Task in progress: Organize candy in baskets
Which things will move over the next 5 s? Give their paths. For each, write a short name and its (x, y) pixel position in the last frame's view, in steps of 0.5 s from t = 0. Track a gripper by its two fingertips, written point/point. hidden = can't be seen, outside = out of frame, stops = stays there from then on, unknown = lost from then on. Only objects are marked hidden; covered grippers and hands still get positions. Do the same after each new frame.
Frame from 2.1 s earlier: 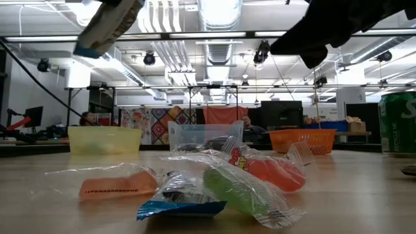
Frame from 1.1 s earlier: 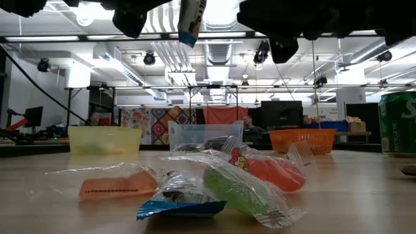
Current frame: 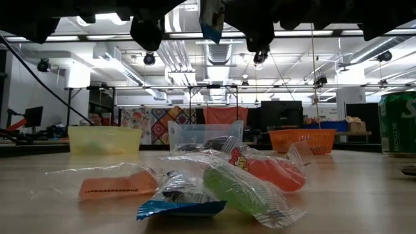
white and blue wrapped chocolate bar: (213, 13) (217, 19) (221, 24) (243, 49) (291, 105) hidden hidden hidden hidden hidden hidden
robot's left gripper: outside outside outside (187, 26)/(182, 12) (166, 51)/(161, 39) (166, 52)/(161, 40) (138, 63)/(132, 44) (15, 73)/outside outside outside outside
robot's right gripper: outside/(205, 8) outside outside (235, 64)/(235, 64) (293, 103)/(293, 103) (295, 119)/(297, 118) (292, 118)/(297, 117) (279, 106)/(285, 106) (271, 99)/(276, 100) stops

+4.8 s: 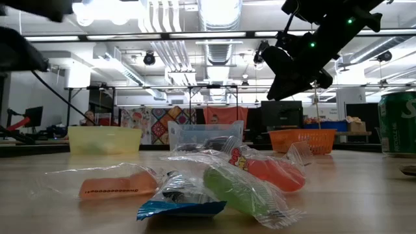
white and blue wrapped chocolate bar: hidden hidden hidden hidden hidden hidden hidden hidden (24, 118) (61, 140) (98, 162)
robot's left gripper: outside outside outside outside outside outside outside outside (47, 88)/(47, 88) (123, 92)/(123, 92) (94, 121)/(94, 121)
robot's right gripper: (269, 99)/(275, 100) (269, 99)/(275, 100) (269, 100)/(274, 100) (269, 99)/(274, 100) (257, 83)/(261, 85) (232, 42)/(233, 44) (228, 25)/(229, 28) (230, 5)/(230, 9) (242, 1)/(241, 7) (218, 53)/(220, 64) (213, 58)/(216, 74)

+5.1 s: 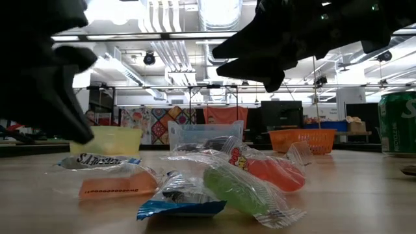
white and blue wrapped chocolate bar: (98, 162) (98, 162) (98, 162) (111, 146) (125, 124) (141, 99) (174, 87) (232, 99) (281, 111) hidden hidden
robot's left gripper: (87, 138)/(87, 138) (93, 98)/(92, 97) (88, 153)/(71, 162) (77, 166)/(75, 167) (123, 102)/(123, 102) (127, 95)/(127, 95) (128, 90)/(128, 90) (125, 81)/(123, 79) (126, 81)/(125, 79) (125, 86)/(124, 83) (117, 95)/(111, 84)
robot's right gripper: (213, 58)/(216, 73) (213, 62)/(216, 76) (214, 70)/(217, 83) (213, 73)/(217, 86) (184, 83)/(191, 96) (154, 78)/(164, 89) (158, 77)/(159, 78) (257, 88)/(257, 88) (285, 110)/(286, 110) (285, 118)/(292, 116) (278, 106)/(285, 106)

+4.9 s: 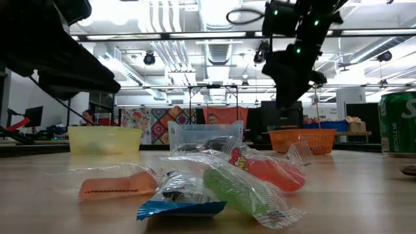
orange jelly candy in clear wrapper: (107, 183) (107, 183) (110, 182) (120, 174) (112, 137) (104, 101) (105, 124) hidden hidden hidden hidden
robot's left gripper: (116, 89)/(112, 82) (118, 139)/(95, 137) (114, 180)/(82, 182) (99, 196)/(94, 197) (91, 117)/(91, 117) (101, 101)/(101, 101) (109, 122)/(112, 121) (119, 113)/(123, 111) (138, 72)/(140, 68) (133, 68)/(133, 63) (134, 75)/(135, 71)
robot's right gripper: (279, 108)/(286, 107) (276, 94)/(281, 93) (270, 84)/(277, 85) (271, 87)/(278, 88) (268, 87)/(275, 88) (268, 87)/(275, 88) (267, 86)/(273, 87) (268, 89)/(273, 92) (341, 95)/(341, 109) outside outside/(413, 178)

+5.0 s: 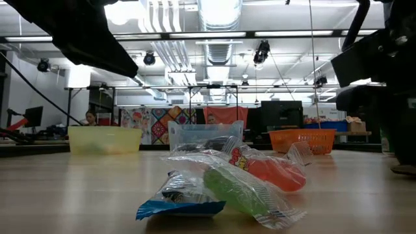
dark brown wrapped chocolate bar: (408, 170) (382, 168) (328, 140) (246, 105) (208, 95) (202, 115) hidden hidden hidden hidden hidden
robot's left gripper: (134, 75)/(135, 71) (135, 74)/(136, 70) (137, 71)/(138, 67) (138, 68)/(140, 64) (141, 67)/(142, 63) (141, 69)/(142, 65) (138, 71)/(139, 66) (150, 52)/(151, 43) (172, 62)/(165, 46) (203, 136)/(195, 140) (205, 148)/(203, 150)
robot's right gripper: outside/(413, 178) (380, 177)/(371, 175) (321, 138)/(321, 138) (199, 73)/(199, 73) (208, 90)/(208, 90) (190, 109)/(193, 110) (199, 93)/(203, 97) (262, 68)/(261, 74) (316, 43)/(303, 59) (337, 65)/(321, 79) (334, 64)/(318, 79)

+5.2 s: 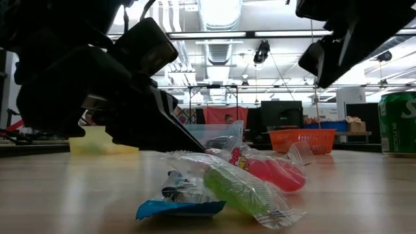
peach-pink jelly candy in clear wrapper: (194, 163) (192, 163) (191, 164) (190, 164) (181, 139) (172, 114) hidden hidden hidden hidden hidden
robot's left gripper: (200, 153)/(199, 154) (193, 154)/(193, 154) (184, 151)/(182, 151) (188, 149)/(177, 155) (202, 163)/(193, 169) (180, 121)/(179, 121) (118, 91)/(118, 92) (103, 111)/(105, 112) (113, 110)/(120, 111) (148, 65)/(151, 59) (156, 64)/(159, 58)
robot's right gripper: (344, 69)/(325, 85) (346, 68)/(327, 85) (338, 67)/(319, 83) (331, 64)/(314, 80) (328, 59)/(311, 76) (278, 53)/(273, 61) (267, 51)/(269, 57) (268, 52)/(269, 58) (278, 33)/(275, 48) outside/(409, 107) outside

